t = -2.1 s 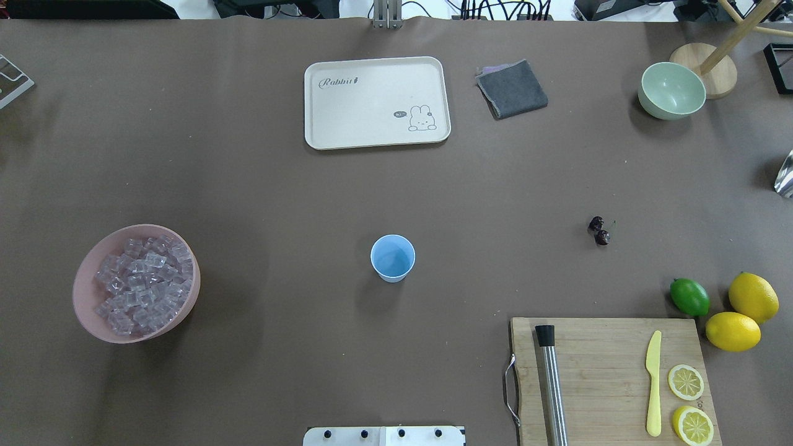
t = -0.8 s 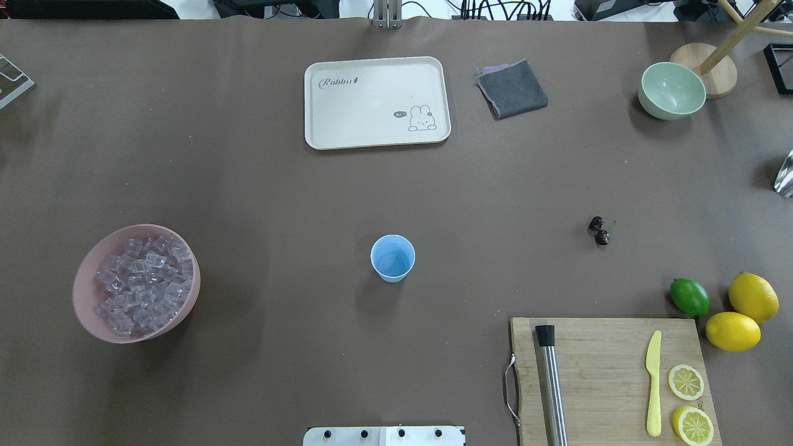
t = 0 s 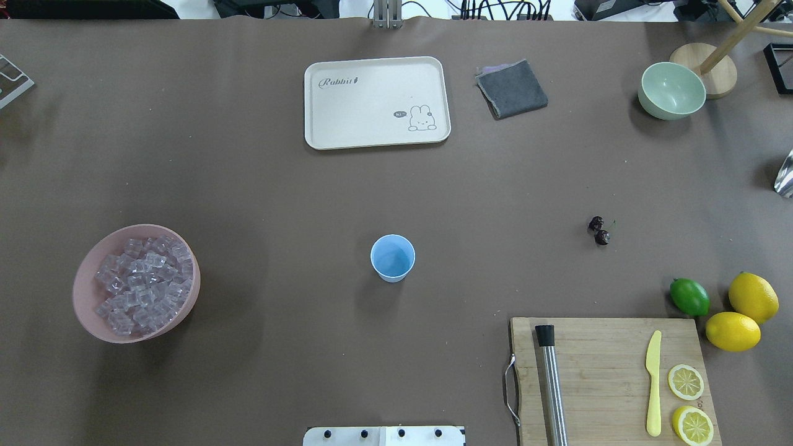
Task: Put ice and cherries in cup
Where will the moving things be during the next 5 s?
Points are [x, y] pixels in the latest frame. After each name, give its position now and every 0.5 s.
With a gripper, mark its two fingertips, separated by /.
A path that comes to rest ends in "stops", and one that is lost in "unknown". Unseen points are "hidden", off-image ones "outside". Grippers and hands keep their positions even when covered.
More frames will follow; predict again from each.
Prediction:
robot's left gripper: outside outside outside [28, 209]/[77, 212] [79, 240]/[132, 241] [114, 285]/[166, 283] [124, 303]/[176, 296] [117, 316]/[169, 308] [131, 325]/[181, 318] [134, 323]/[183, 317] [136, 314]/[186, 310]

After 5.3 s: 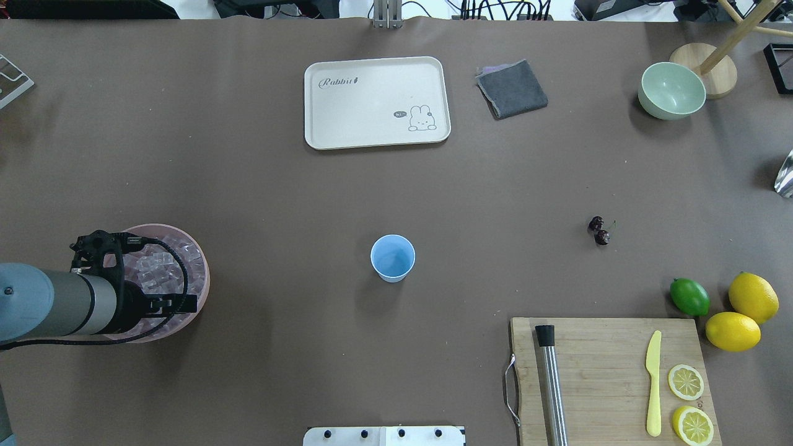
robot's left gripper: [145, 310]/[193, 306] [147, 310]/[193, 307] [156, 309]/[187, 309] [158, 309]/[183, 309] [159, 301]/[174, 301] [158, 289]/[162, 289] [158, 278]/[161, 278] [152, 265]/[192, 265] [148, 263]/[192, 263] [134, 261]/[183, 261] [117, 255]/[166, 258]

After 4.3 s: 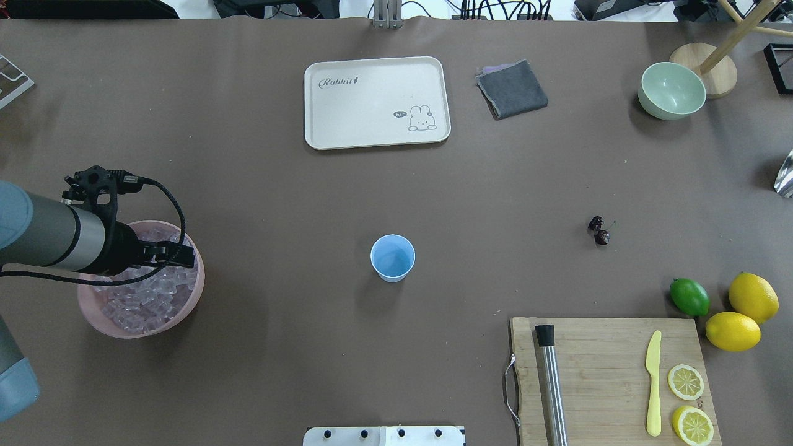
clear ice cube: [154, 260] [154, 260] [154, 260] [154, 260] [153, 262] [152, 263] [150, 263] [148, 262] [143, 258] [154, 246] [230, 232]
robot's left gripper: [143, 262]/[190, 262] [118, 257]/[167, 259] [116, 253]/[165, 258] [116, 255]/[164, 261] [116, 256]/[164, 263] [124, 262]/[166, 269] [132, 264]/[162, 269] [141, 264]/[155, 266] [138, 259]/[152, 261] [143, 238]/[157, 240] [235, 215]/[249, 212]

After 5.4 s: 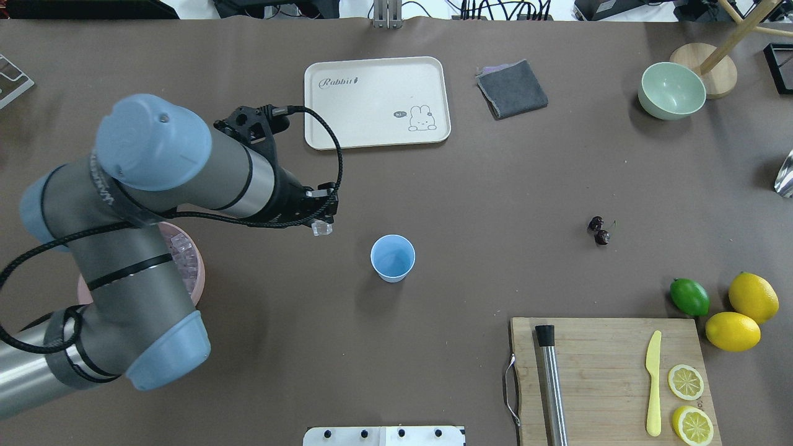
clear ice cube: [322, 228] [377, 249] [395, 254] [393, 255] [391, 259] stops
robot's left gripper: [316, 222]/[330, 218] [369, 248]/[383, 244] [383, 256]/[397, 252] [378, 252]/[397, 247] [344, 256]/[395, 247] [244, 248]/[298, 249] [160, 253]/[214, 269] [168, 224]/[211, 251] [157, 211]/[193, 240] [154, 230]/[184, 253] [160, 237]/[183, 253]

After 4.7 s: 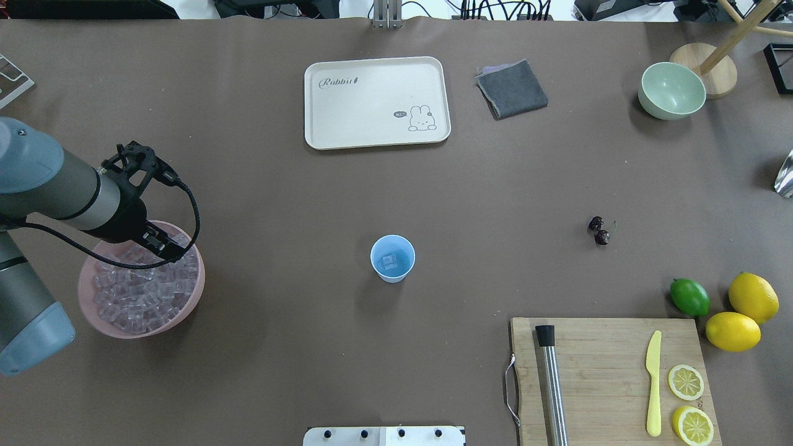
clear ice cube: [181, 250] [181, 250] [181, 250] [183, 249] [180, 247] [169, 234] [254, 224] [325, 234] [383, 246] [389, 256] [392, 263]
robot's left gripper: [156, 234]/[182, 254] [162, 239]/[184, 254] [165, 238]/[187, 254] [172, 238]/[192, 251] [176, 242]/[186, 249] [169, 229]/[180, 235] [245, 219]/[259, 219] [339, 240]/[353, 238] [371, 255]/[385, 251] [381, 258]/[403, 251] [324, 258]/[374, 253]

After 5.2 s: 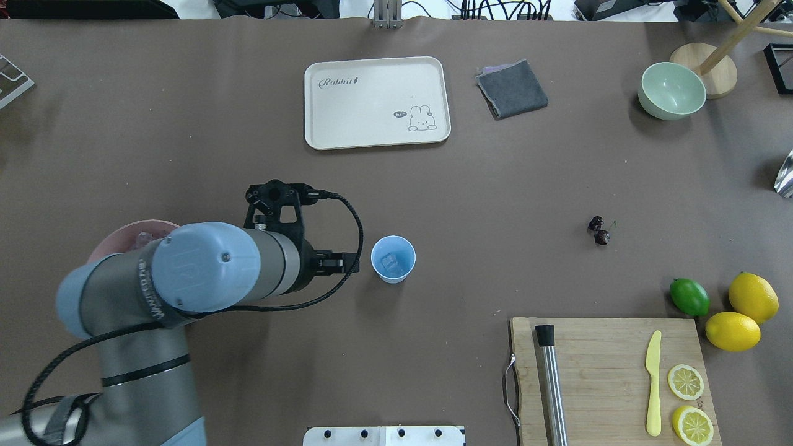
clear ice cube: hidden hidden hidden hidden [157, 315] [157, 314] [155, 312] [155, 309] [149, 292] [187, 263] [221, 239]
robot's left gripper: [292, 262]/[344, 263] [179, 277]/[232, 292] [121, 291]/[170, 311] [125, 293]/[173, 311] [130, 299]/[177, 314] [130, 298]/[174, 313] [144, 300]/[169, 309] [152, 300]/[163, 304] [146, 282]/[158, 286] [163, 256]/[175, 259] [236, 225]/[248, 226]

